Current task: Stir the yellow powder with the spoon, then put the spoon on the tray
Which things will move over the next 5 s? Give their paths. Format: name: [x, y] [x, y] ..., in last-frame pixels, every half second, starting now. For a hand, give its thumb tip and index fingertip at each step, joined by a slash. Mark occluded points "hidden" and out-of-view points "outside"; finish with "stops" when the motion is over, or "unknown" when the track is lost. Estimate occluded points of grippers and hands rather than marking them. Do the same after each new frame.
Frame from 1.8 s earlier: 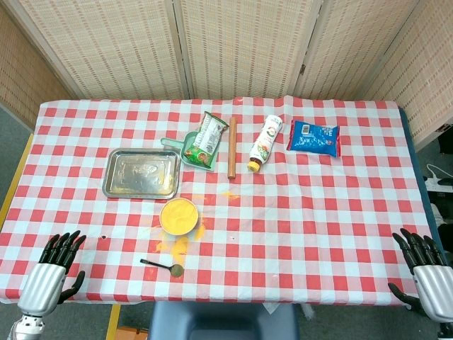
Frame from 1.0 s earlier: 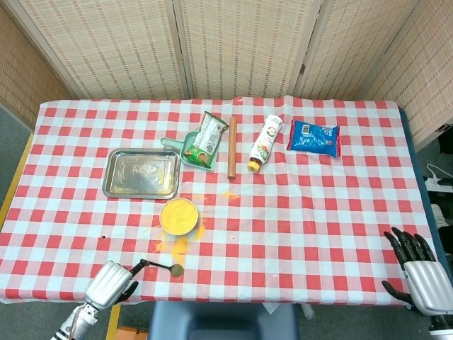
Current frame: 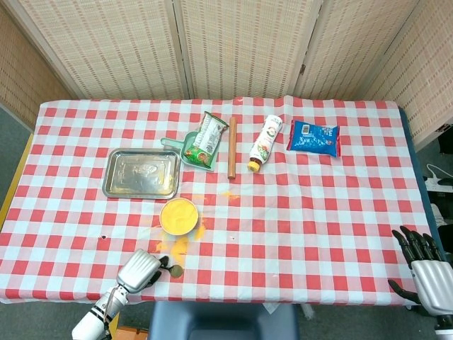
black-handled spoon: [164, 267] [161, 268] [147, 241] [156, 206] [159, 209] stops
left robot hand: [159, 272]/[166, 260] [157, 268]/[162, 258] [144, 241]/[147, 233] [153, 207]/[154, 199] [159, 209]/[160, 200] [163, 212]/[164, 201] [153, 213]/[155, 202] [141, 214]/[143, 202] [143, 213]/[147, 199] [143, 210]/[147, 195] [138, 211]/[143, 198]

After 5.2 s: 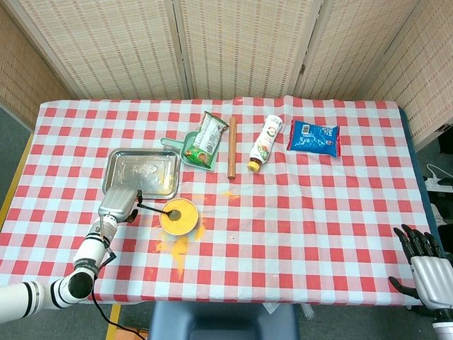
black-handled spoon: [161, 211] [161, 211] [161, 211] [161, 212] [161, 213] [160, 214] [160, 215] [164, 213] [168, 211] [172, 217] [169, 216]
left robot hand: [136, 210]/[140, 200] [135, 209]/[138, 202] [138, 209]/[139, 204] [139, 208]/[140, 206] [139, 209]/[139, 209] [138, 210]/[139, 210] [137, 211]/[139, 210] [141, 208]/[143, 206] [144, 205]/[146, 200] [151, 210]/[154, 203] [150, 210]/[153, 202]

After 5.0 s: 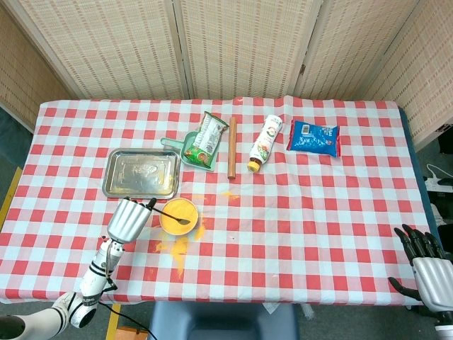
black-handled spoon: [169, 216] [168, 215] [166, 206] [169, 211] [167, 212] [163, 201] [165, 197] [167, 203] [170, 217] [168, 204] [166, 199]
left robot hand: [150, 210]/[153, 202] [152, 210]/[155, 202] [149, 201]/[151, 193] [150, 206]/[152, 198] [150, 207]/[152, 199] [146, 197]/[148, 189] [147, 194]/[149, 186] [149, 200]/[151, 192] [152, 212]/[155, 205] [151, 200]/[153, 191] [150, 195]/[152, 187]

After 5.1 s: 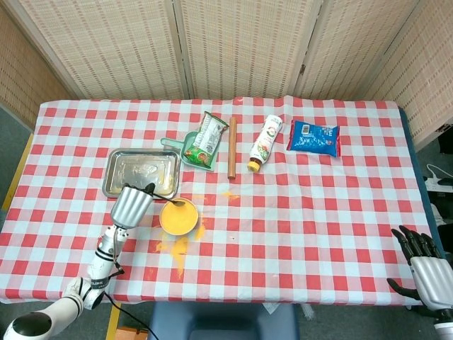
black-handled spoon: [166, 198] [168, 203] [170, 210] [167, 220] [167, 217] [164, 207] [163, 197] [156, 185] [146, 174] [146, 180] [149, 183]
left robot hand: [150, 194]/[152, 186] [152, 200]/[154, 193] [153, 210]/[156, 203] [150, 214]/[152, 207] [149, 212]/[152, 204] [147, 202]/[149, 194] [144, 192]/[147, 184] [136, 181]/[138, 172] [126, 171]/[128, 161] [128, 176]/[129, 158] [120, 203]/[119, 170]

